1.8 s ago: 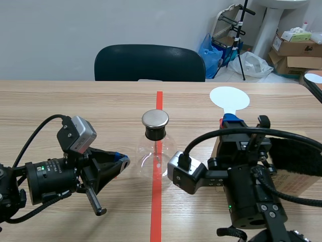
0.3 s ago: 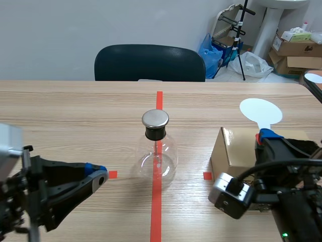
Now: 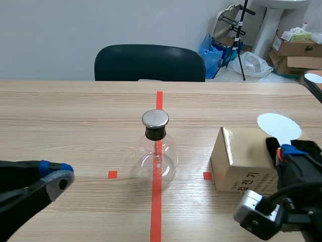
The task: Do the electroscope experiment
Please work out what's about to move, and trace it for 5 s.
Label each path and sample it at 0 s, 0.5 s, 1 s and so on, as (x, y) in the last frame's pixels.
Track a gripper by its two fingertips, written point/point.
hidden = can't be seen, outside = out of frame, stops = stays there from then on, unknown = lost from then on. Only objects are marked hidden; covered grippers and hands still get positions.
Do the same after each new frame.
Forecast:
white round plastic paddle: (280, 129) (309, 146) (309, 159) (304, 160) (292, 160) (315, 162) (314, 162) (297, 165) (305, 166) (302, 167) (311, 168)
robot's left gripper: (72, 176)/(72, 176) (58, 145)/(76, 218) stops
robot's right gripper: (284, 154)/(284, 154) (321, 176)/(321, 175) (314, 191)/(314, 190) (314, 193)/(315, 193) (296, 193)/(296, 192) (312, 194)/(313, 194) (320, 196)/(321, 195) (311, 200)/(312, 199) (294, 203)/(295, 202) (300, 202)/(300, 201) (313, 204)/(313, 203)

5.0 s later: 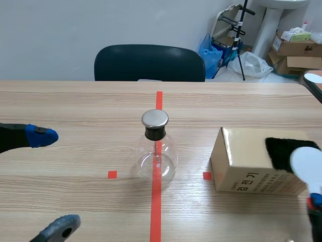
white round plastic paddle: (311, 168) (320, 170) (300, 170) (304, 170) (293, 156) (278, 139) (258, 121) (239, 107) (216, 105) (201, 108) (203, 109)
robot's left gripper: (58, 143)/(76, 217) (58, 143)/(76, 217) (58, 143)/(76, 217) (59, 145)/(76, 221) (59, 145)/(76, 221) (94, 196)/(94, 196) (105, 159)/(105, 159) (129, 165)/(129, 165) (132, 167)/(132, 167) stops
robot's right gripper: (313, 204)/(313, 203) (320, 205)/(320, 204) (301, 205)/(302, 204) (310, 205)/(311, 204) (306, 205)/(307, 204) (303, 164)/(303, 163) (256, 148)/(257, 147) (240, 129)/(241, 128) (211, 129)/(211, 128) (201, 134)/(202, 134) (203, 137)/(203, 136)

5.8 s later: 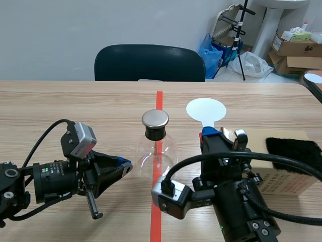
white round plastic paddle: (206, 112) (207, 112) (207, 112) (207, 112) (207, 112) (212, 111) (202, 113) (174, 119) (155, 125) stops
robot's right gripper: (206, 137)/(206, 136) (206, 137)/(206, 136) (207, 137)/(207, 136) (207, 137)/(207, 136) (207, 136)/(207, 136) (211, 136)/(211, 135) (210, 136)/(210, 135) (179, 144)/(179, 144) (162, 153)/(161, 152) stops

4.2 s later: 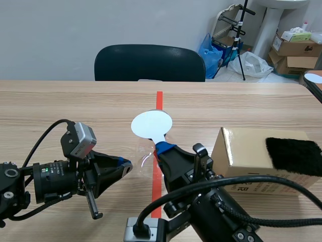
white round plastic paddle: (152, 126) (153, 126) (154, 125) (161, 121) (195, 107) (233, 103) (238, 103) (192, 106) (155, 117) stops
robot's right gripper: (162, 153)/(161, 152) (162, 152)/(162, 152) (163, 152)/(163, 151) (166, 150)/(166, 150) (199, 130)/(199, 129) (230, 126)/(230, 125) (233, 126)/(233, 125) (193, 131)/(194, 131) (164, 143)/(164, 143) stops

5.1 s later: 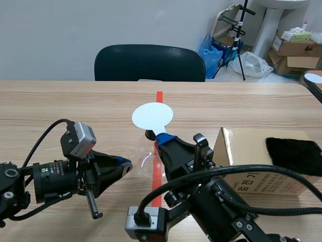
white round plastic paddle: (153, 118) (165, 114) (197, 105) (213, 104) (230, 103) (240, 103) (240, 103) (240, 103) (240, 103) (239, 103) (236, 103)
robot's left gripper: (132, 166)/(132, 166) (133, 160)/(133, 160) stops
robot's right gripper: (162, 144)/(162, 143) (163, 143)/(163, 143) (200, 130)/(200, 129) (232, 126)/(232, 125) stops

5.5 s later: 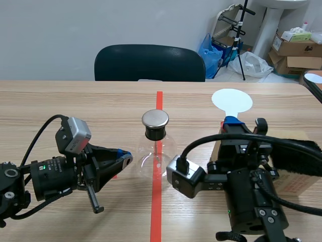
white round plastic paddle: (232, 103) (197, 107) (161, 115) (156, 116) stops
robot's right gripper: (228, 126)/(228, 125) (196, 131)/(196, 130) (169, 141)/(169, 140) (166, 142)/(166, 142) stops

